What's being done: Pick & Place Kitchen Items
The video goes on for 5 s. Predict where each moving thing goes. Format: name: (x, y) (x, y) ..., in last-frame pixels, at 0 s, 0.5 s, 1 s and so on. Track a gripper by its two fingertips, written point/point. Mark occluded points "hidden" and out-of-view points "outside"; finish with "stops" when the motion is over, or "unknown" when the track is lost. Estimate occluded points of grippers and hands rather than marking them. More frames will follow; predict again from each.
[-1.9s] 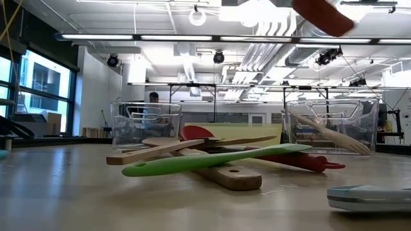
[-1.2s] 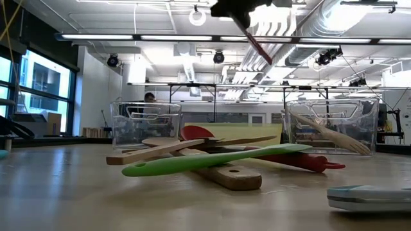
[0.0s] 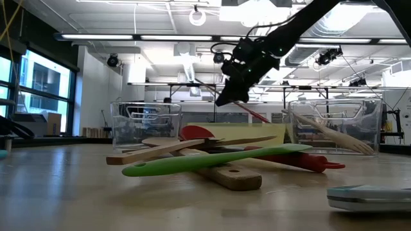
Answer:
red spatula: (232, 101) (224, 119) (220, 130) stops
green silicone spatula: (217, 160) (217, 160) (217, 160) (217, 160) (217, 160) (217, 160) (217, 160) (217, 160) (229, 127) (248, 73) (267, 18)
thick-handled wooden spoon: (202, 163) (202, 163) (202, 163) (202, 163) (202, 163) (202, 163) (202, 163) (202, 163) (205, 162) (210, 161) (215, 160)
robot's left gripper: outside outside outside outside (109, 2)/outside (116, 19)/outside (114, 28)/outside (118, 25)/outside (120, 24)/outside (121, 23)/outside (128, 22)/outside
robot's right gripper: (216, 102)/(217, 103) (220, 106)/(222, 108) (212, 81)/(215, 87) (235, 12)/(226, 25) (298, 3)/(263, 21) (294, 55)/(245, 64) (260, 129)/(227, 127) (267, 181)/(235, 173) (252, 187)/(249, 187) (267, 124)/(265, 124) (246, 17)/(244, 18)

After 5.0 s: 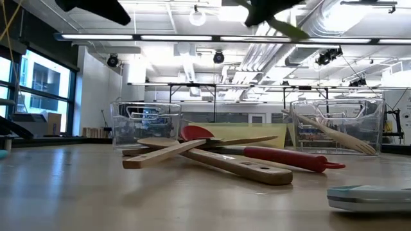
green silicone spatula: (267, 18) (226, 24) (235, 99) (231, 118) hidden hidden hidden hidden hidden hidden hidden
white and teal utensil: (375, 198) (375, 198) (375, 198) (375, 198) (375, 198) (375, 198) (375, 198) (375, 198) (375, 198) (373, 197) (366, 191)
robot's left gripper: (128, 22)/outside (131, 40)/(134, 27) (121, 31)/(121, 21) (116, 30)/(115, 25) (114, 31)/(113, 26) (100, 39)/(98, 25) (103, 18)/outside (107, 13)/outside (106, 21)/outside (105, 42)/(95, 13) (100, 39)/(87, 7)
robot's right gripper: (246, 17)/(244, 18) (227, 34)/(226, 34) (227, 102)/(227, 102) (232, 122)/(234, 123) (228, 113)/(234, 115) outside/(250, 20) outside outside/(348, 98) outside/(366, 183) outside/(369, 226) outside

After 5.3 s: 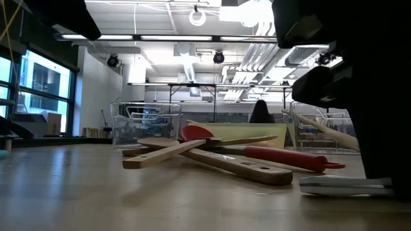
white and teal utensil: (361, 187) (352, 117) (393, 21) hidden hidden hidden hidden hidden (160, 35) (157, 79) (156, 113)
robot's left gripper: (99, 35)/outside (101, 34)/outside (138, 1)/outside outside outside outside outside outside (169, 25)/(170, 24) (167, 77)/(168, 77) (169, 103)/(170, 103)
robot's right gripper: outside (356, 113)/(351, 113) outside outside outside outside outside outside outside outside outside

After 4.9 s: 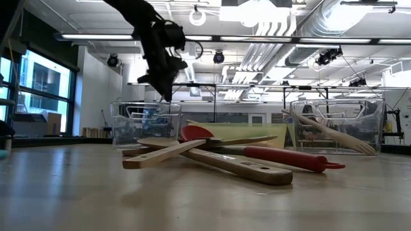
white and teal utensil: (156, 109) (155, 130) (153, 138) stops
robot's left gripper: (169, 100)/(170, 100) (164, 105)/(170, 104) (158, 74)/(166, 69) outside outside outside (119, 48)/(140, 24) (160, 104)/(188, 88) (156, 130)/(186, 119) (153, 139)/(183, 130) (158, 167)/(188, 162)
robot's right gripper: outside outside outside outside outside (217, 25)/(185, 31) (349, 25)/(293, 33) outside outside outside outside

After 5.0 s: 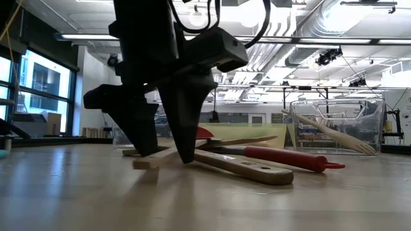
flat wooden spatula: (175, 151) (167, 151) (181, 106) (197, 58) (210, 26) (207, 60) (206, 93) (208, 107) (213, 112) (226, 112) (223, 113)
robot's left gripper: (158, 166)/(188, 162) (154, 173)/(174, 172) (160, 171)/(167, 171) (184, 76)/(190, 75) (193, 37)/(196, 37) (184, 65)/(185, 65) (179, 97)/(178, 97) (184, 102)/(183, 102) (189, 108)/(189, 109) (200, 111)/(199, 112) (200, 112)/(199, 113)

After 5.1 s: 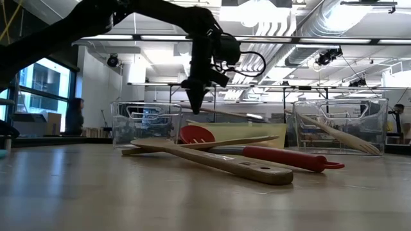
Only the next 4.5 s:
flat wooden spatula: (222, 113) (225, 130) (225, 130) (225, 130) (225, 130) (225, 130) (225, 130) (225, 130) hidden hidden
robot's left gripper: (196, 112)/(196, 112) (198, 113)/(197, 114) (203, 91)/(199, 98) (195, 51)/(195, 48) (169, 8)/outside (56, 6)/outside (14, 20)/outside (11, 35)/outside (3, 36)/outside (6, 36)/outside
robot's right gripper: outside outside outside outside outside outside (158, 71)/(180, 81) (161, 126)/(183, 127) (167, 143)/(187, 141) (179, 181)/(196, 174)

